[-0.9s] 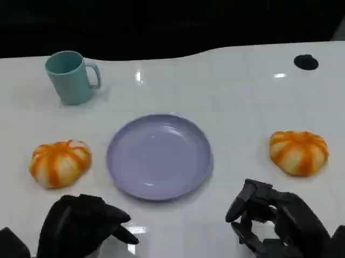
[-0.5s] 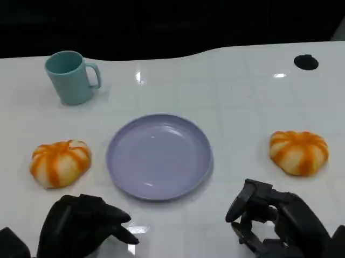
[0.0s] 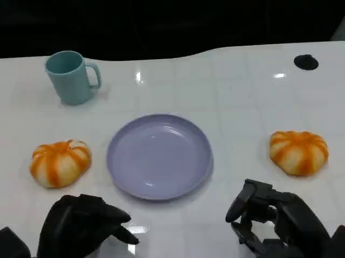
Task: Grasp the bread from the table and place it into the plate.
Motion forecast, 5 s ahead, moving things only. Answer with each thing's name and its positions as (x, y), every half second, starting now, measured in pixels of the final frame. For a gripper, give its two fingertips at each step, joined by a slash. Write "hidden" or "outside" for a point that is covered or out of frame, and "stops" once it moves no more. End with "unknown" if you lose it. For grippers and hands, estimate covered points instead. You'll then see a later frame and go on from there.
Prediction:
orange striped bread roll: (299, 153) (299, 153) (299, 153) (299, 153) (299, 153) (299, 153) (299, 153) (299, 153) (299, 153) (297, 153) (292, 150)
right gripper: (232, 223)/(227, 220) (232, 223)/(227, 220) (230, 217)/(220, 202) (239, 206)/(226, 171) (247, 195)/(231, 139) (262, 186)/(238, 130) (276, 180)/(250, 127) (289, 181)/(268, 131) (295, 179)/(277, 135) (289, 175)/(275, 139) (279, 169)/(268, 141)

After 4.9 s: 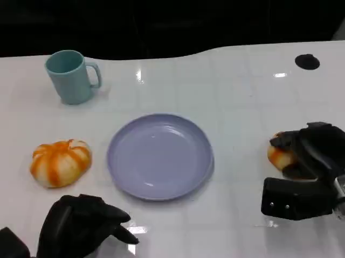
orange striped bread roll: (296, 152) (278, 140) (253, 131) (215, 139) (186, 147) (170, 158) (154, 169) (147, 173) stops
right gripper: (282, 171)/(271, 142) (264, 162)/(257, 136) (239, 155)/(236, 132) (205, 162)/(200, 139) (181, 170)/(173, 143) (181, 177)/(169, 133) (182, 185)/(166, 124) (200, 194)/(180, 145) (229, 199)/(212, 183) (244, 206)/(232, 207) (248, 217)/(239, 218)

